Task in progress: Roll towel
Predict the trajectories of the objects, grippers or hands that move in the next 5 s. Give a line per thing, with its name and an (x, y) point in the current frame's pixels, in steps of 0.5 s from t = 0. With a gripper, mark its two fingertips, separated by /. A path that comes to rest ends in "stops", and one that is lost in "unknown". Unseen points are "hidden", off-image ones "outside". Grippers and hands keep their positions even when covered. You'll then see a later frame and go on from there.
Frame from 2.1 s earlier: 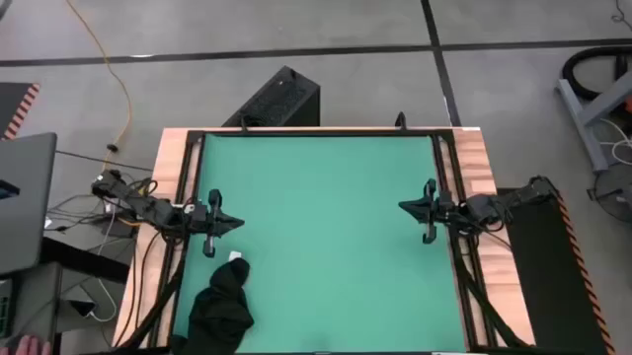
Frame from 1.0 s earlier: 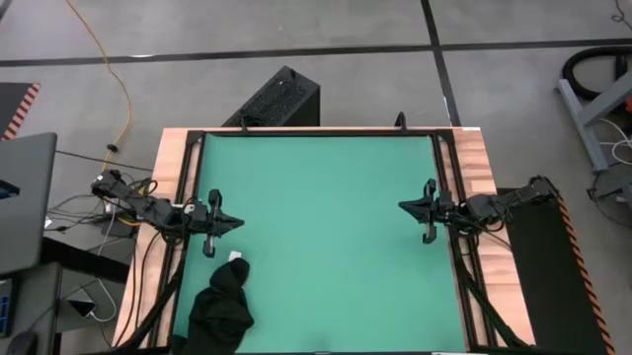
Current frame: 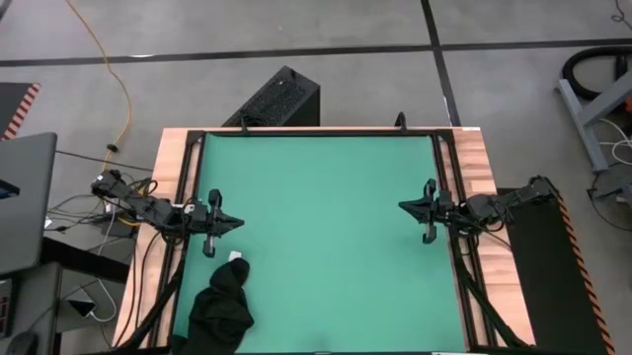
robot's left gripper: (243, 223)/(243, 223) (243, 223)/(243, 223) (243, 219)/(243, 219) (241, 212)/(241, 212) (237, 213)/(236, 218) (237, 210)/(236, 217) (239, 220)/(238, 226) (242, 224)/(241, 230) (243, 234)/(242, 240) (245, 248)/(244, 254) (236, 257)/(236, 262)
robot's right gripper: (398, 205)/(398, 204) (398, 205)/(398, 204) (399, 204)/(399, 203) (401, 201)/(401, 200) (410, 197)/(410, 185) (424, 189)/(424, 174) (407, 197)/(408, 182) (392, 206)/(393, 191) (392, 200)/(395, 185) (390, 201)/(394, 184) (389, 204)/(393, 187)

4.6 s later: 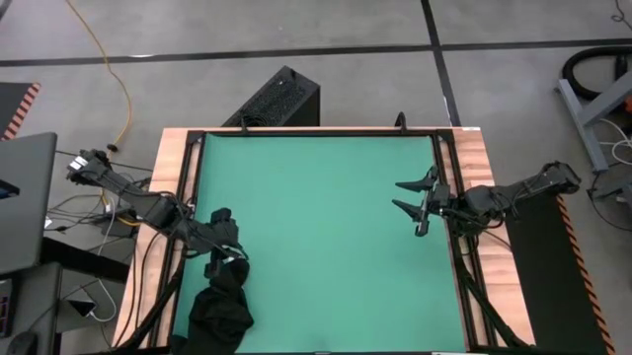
black towel: (218, 313) (218, 313) (218, 313) (218, 313) (220, 310) (223, 307) (271, 253) (292, 234) stops
robot's left gripper: (243, 250)/(242, 255) (239, 251)/(239, 257) (229, 266)/(228, 277) (233, 253)/(233, 271) (231, 258)/(231, 269) (250, 253)/(250, 253) (282, 214)/(282, 214) (282, 213)/(282, 213) (278, 236)/(278, 236) stops
robot's right gripper: (390, 201)/(394, 184) (389, 204)/(392, 187) (388, 202)/(392, 184) (387, 202)/(392, 185) (387, 203)/(392, 185) (386, 203)/(390, 186) (360, 208)/(364, 191) (323, 217)/(325, 198) (302, 225)/(297, 208) (296, 231)/(288, 216) (291, 220)/(290, 219)

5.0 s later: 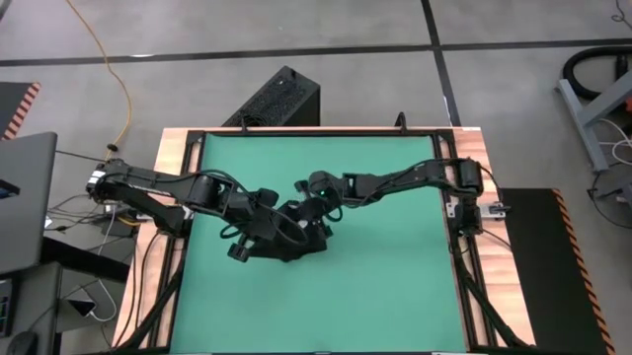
black towel: (291, 235) (310, 195) (329, 155) (351, 140) (353, 150) (355, 160) stops
robot's left gripper: (273, 236)/(273, 236) (274, 191)/(274, 191) (268, 120)/(268, 120) (285, 154)/(285, 154) (313, 179)/(313, 182) (339, 175)/(341, 184) (354, 168)/(359, 181) (353, 167)/(354, 169) (334, 176)/(334, 176) (323, 196)/(323, 196) (341, 161)/(345, 173)
robot's right gripper: (291, 220)/(290, 219) (315, 155)/(315, 155) (353, 105)/(353, 105) (365, 103)/(365, 103) (368, 115)/(368, 115) (367, 115)/(367, 115) (366, 117)/(366, 117) (362, 121)/(362, 121) (371, 111)/(371, 111) (371, 112)/(371, 111) (364, 119)/(364, 119)

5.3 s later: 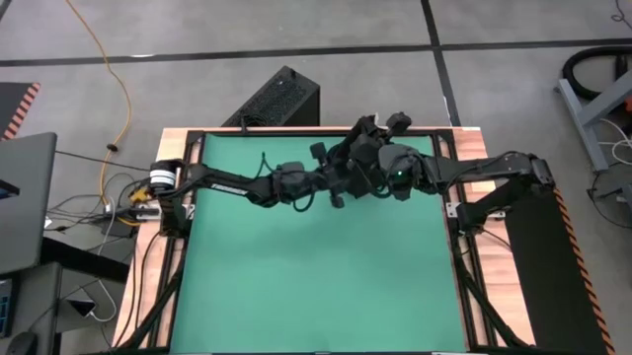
black towel: (354, 159) (355, 159) (355, 159) (353, 159) (348, 159) (351, 184) (352, 183) (352, 183) (350, 181) (346, 175) (343, 183)
robot's left gripper: (352, 157)/(357, 170) (348, 148)/(355, 160) (350, 146)/(354, 154) (337, 161)/(337, 161) (286, 155)/(286, 155) (287, 197)/(287, 200) (328, 221)/(327, 232) (358, 225)/(351, 231) (368, 209)/(361, 213) (327, 180)/(323, 185) (300, 173)/(300, 175)
robot's right gripper: (364, 119)/(364, 119) (362, 120)/(362, 119) (361, 121)/(361, 121) (368, 117)/(368, 116) (370, 129)/(370, 129) (371, 140)/(371, 140) (370, 140)/(370, 140) (369, 140)/(369, 140) (366, 141)/(366, 141) (366, 141)/(366, 141) (370, 146)/(370, 146)

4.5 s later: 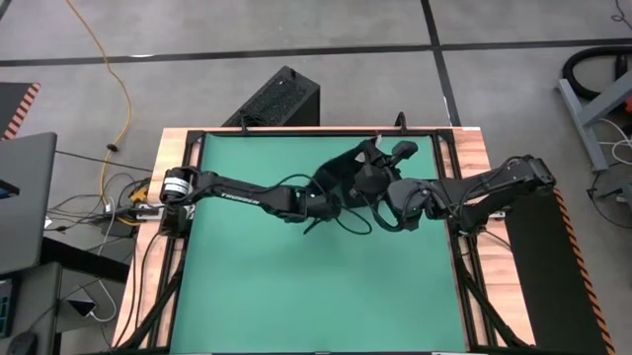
black towel: (346, 175) (343, 183) (340, 192) stops
robot's left gripper: (327, 180)/(323, 185) (300, 173)/(300, 175) (300, 194)/(300, 194) (318, 225)/(318, 225) (336, 226)/(339, 235) (332, 216)/(338, 225) (336, 218)/(342, 226) (340, 217)/(345, 225) (343, 219)/(346, 226) (327, 214)/(327, 214) (334, 244)/(333, 245)
robot's right gripper: (366, 141)/(366, 141) (370, 146)/(370, 146) (367, 158)/(367, 158) (355, 163)/(355, 163) stops

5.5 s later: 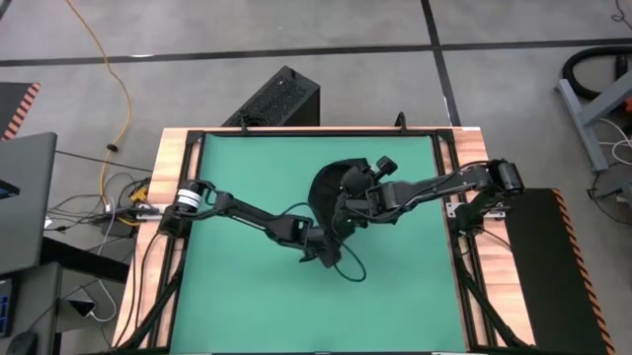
black towel: (338, 193) (336, 191) (335, 188) (334, 185) (334, 185) (333, 185) (327, 187) (307, 175) (303, 189) (299, 203) (294, 217)
robot's left gripper: (348, 231)/(340, 236) (302, 207)/(299, 213) (284, 190)/(284, 191) (302, 190)/(306, 198) (311, 193)/(317, 205) (309, 207)/(309, 207) (281, 181)/(281, 181) (251, 148)/(251, 148) (233, 172)/(233, 172) (228, 188)/(228, 188) (233, 175)/(233, 175)
robot's right gripper: (357, 163)/(357, 163) (356, 164)/(356, 164) (356, 164)/(356, 164) (355, 164)/(355, 164) (355, 164)/(355, 164) (355, 164)/(355, 164) (354, 158)/(354, 158) (351, 136)/(351, 136) (350, 164)/(350, 163) (355, 169)/(355, 168) (355, 157)/(355, 157)

